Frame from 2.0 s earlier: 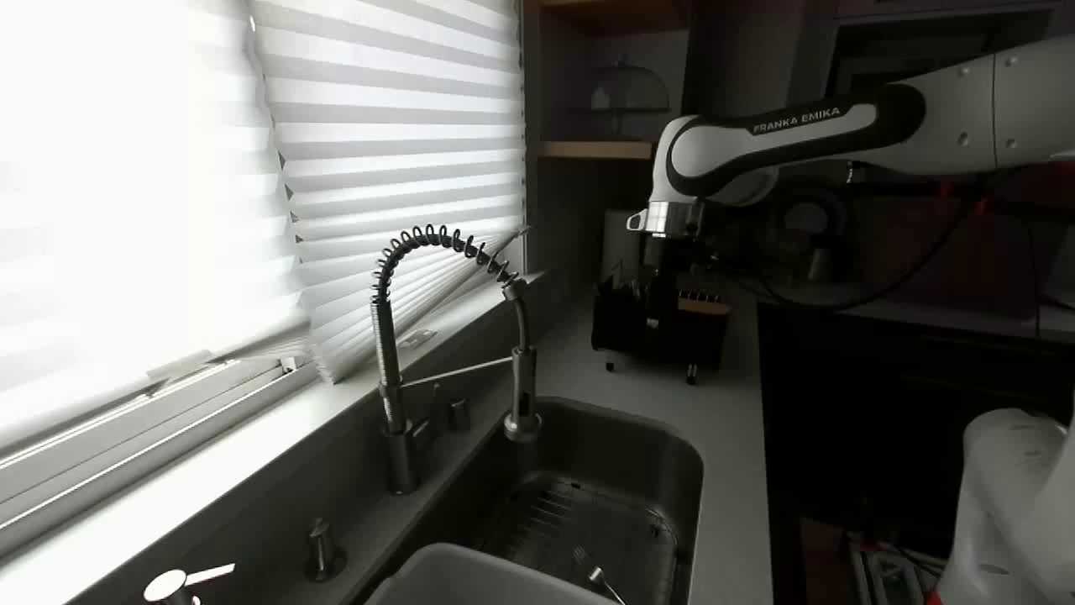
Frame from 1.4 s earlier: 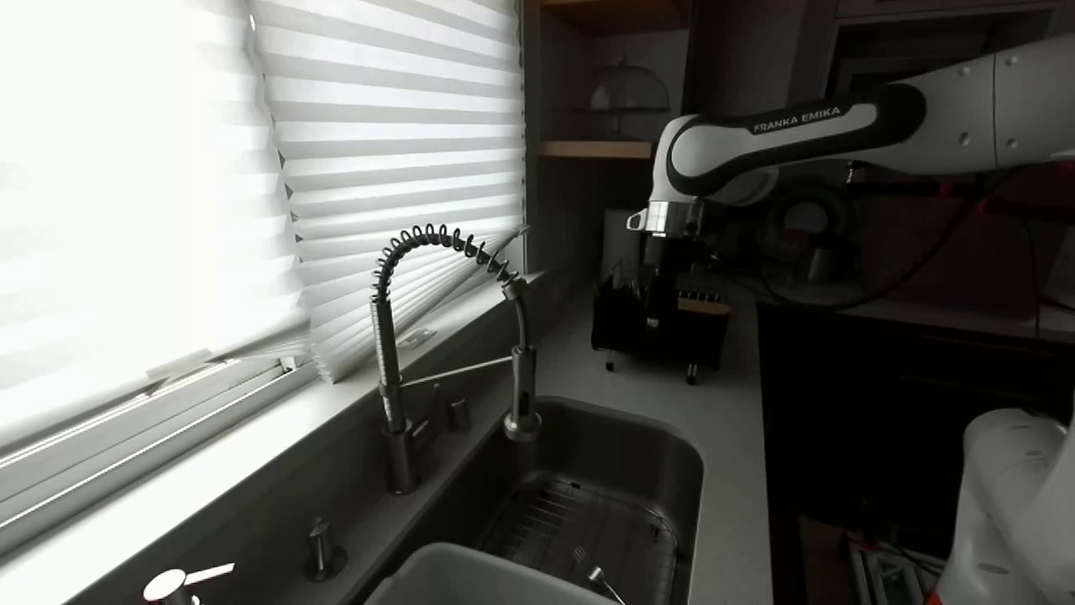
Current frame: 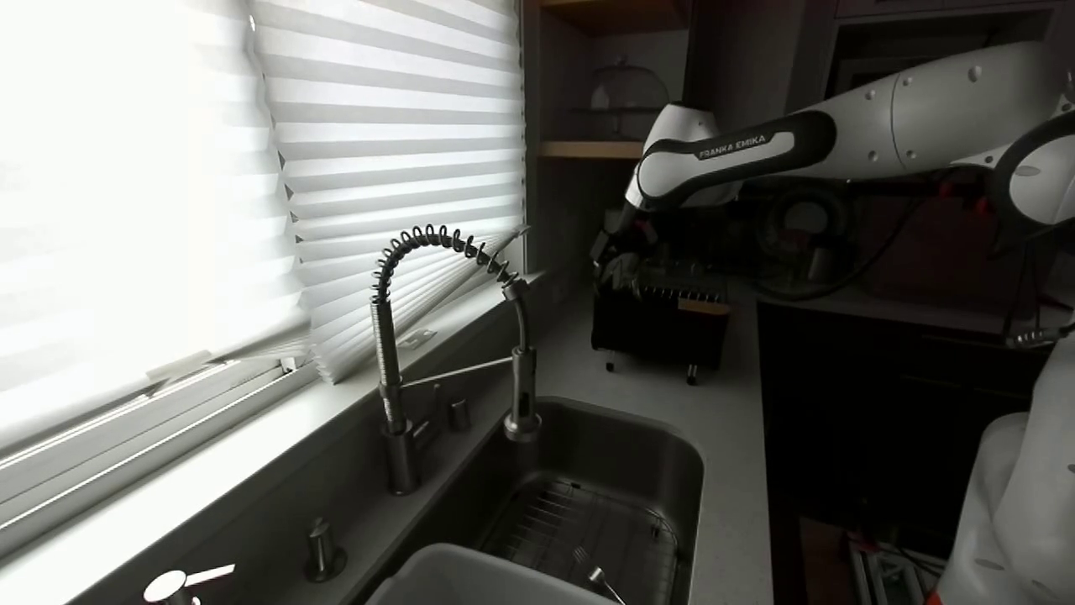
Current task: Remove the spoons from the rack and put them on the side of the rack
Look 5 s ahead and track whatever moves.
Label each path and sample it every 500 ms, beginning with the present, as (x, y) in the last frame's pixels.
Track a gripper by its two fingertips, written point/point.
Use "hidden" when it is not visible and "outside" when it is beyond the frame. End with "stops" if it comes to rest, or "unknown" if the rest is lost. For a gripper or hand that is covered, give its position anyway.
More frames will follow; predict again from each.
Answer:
metal spoon: (616, 289) (616, 289) (616, 289) (616, 289) (616, 289) (616, 289) (616, 289) (616, 289) (617, 284) (618, 278) (623, 249)
gripper: (629, 273)/(598, 277) (631, 282)/(596, 285) (614, 280)/(577, 281) (606, 283)/(572, 285) (600, 285)/(582, 287) (611, 284)/(581, 286) (612, 289)/(586, 291) (600, 290)/(596, 290) (600, 280)/(597, 280) (600, 259)/(598, 258) (596, 229)/(594, 229)

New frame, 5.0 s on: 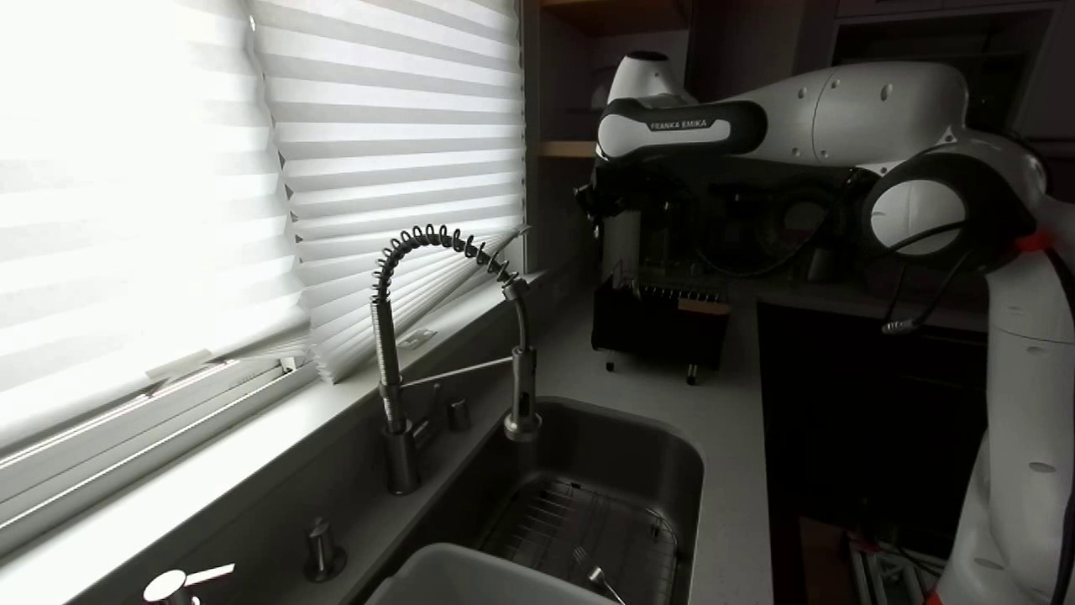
metal spoon: (623, 249) (634, 249) (644, 287) (654, 329) (660, 363) (662, 387) (663, 387) (664, 388) (664, 389) stops
gripper: (596, 229)/(594, 229) (599, 232)/(597, 232) (615, 264)/(613, 265) (618, 311)/(616, 311) (629, 350)/(626, 351) (633, 369)/(631, 370) (636, 374)/(634, 375) (637, 376)/(635, 377) stops

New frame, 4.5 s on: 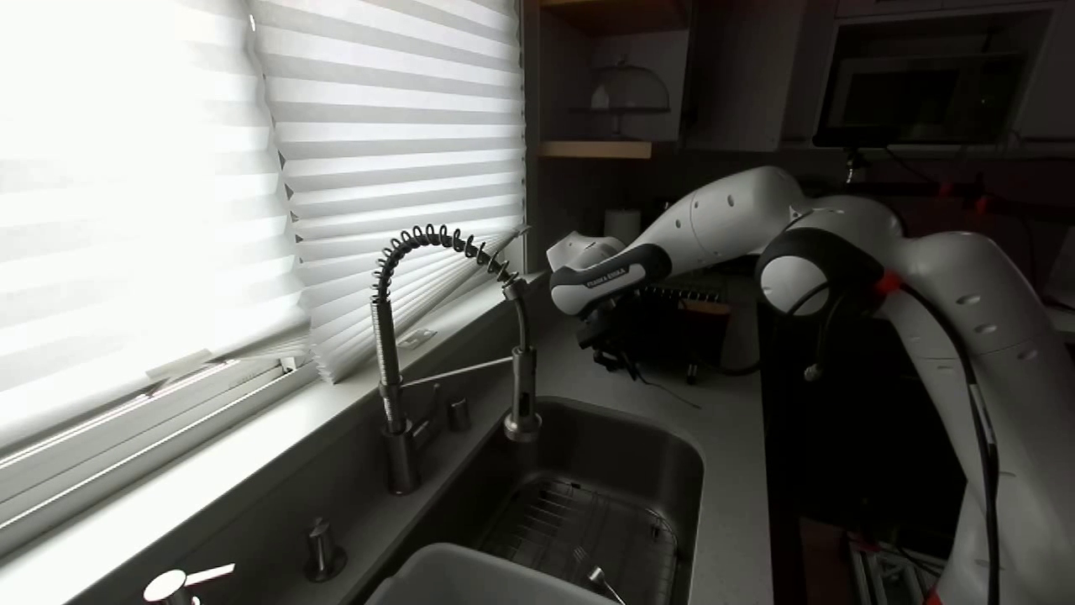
gripper: (638, 377)/(636, 377) (642, 381)/(639, 383) (643, 383)/(639, 385) (645, 364)/(621, 375) (640, 330)/(601, 342) (630, 279)/(590, 282) (638, 271)/(601, 268) (644, 281)/(607, 279) (641, 290)/(614, 289) (638, 292)/(631, 291) (634, 281)/(633, 281)

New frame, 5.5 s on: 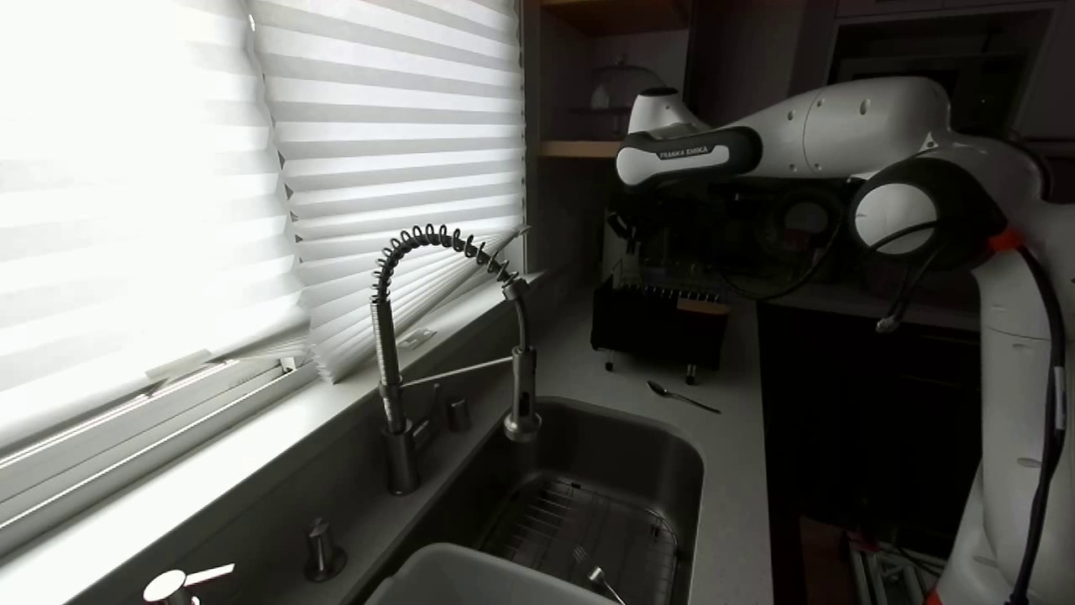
metal spoon: (632, 267) (641, 246) (652, 254) (671, 300) (677, 331) (680, 358) (683, 385) (681, 394) (677, 396) stops
gripper: (632, 252)/(630, 252) (632, 222)/(630, 222) (636, 238)/(635, 238) (650, 272)/(649, 272) (652, 310)/(651, 311) (653, 347)/(651, 347) (655, 371)/(653, 371) (655, 382)/(653, 383) (651, 386)/(649, 387) stops

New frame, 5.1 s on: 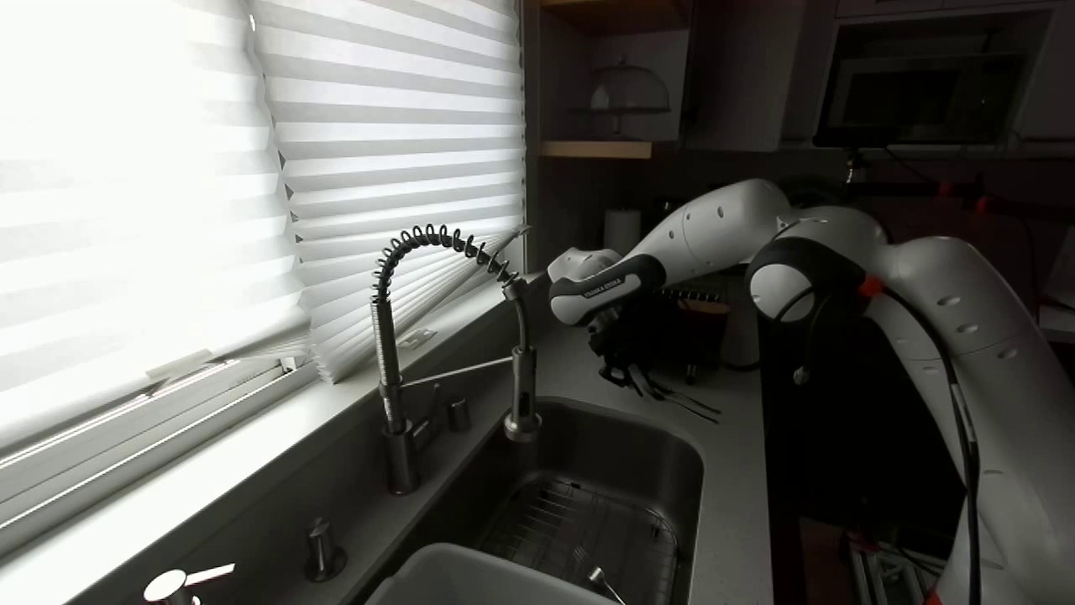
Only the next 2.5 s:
gripper: (652, 387)/(643, 394) (651, 372)/(623, 390) (645, 339)/(609, 355) (664, 309)/(627, 323) (686, 299)/(653, 314) (692, 300)/(661, 315)

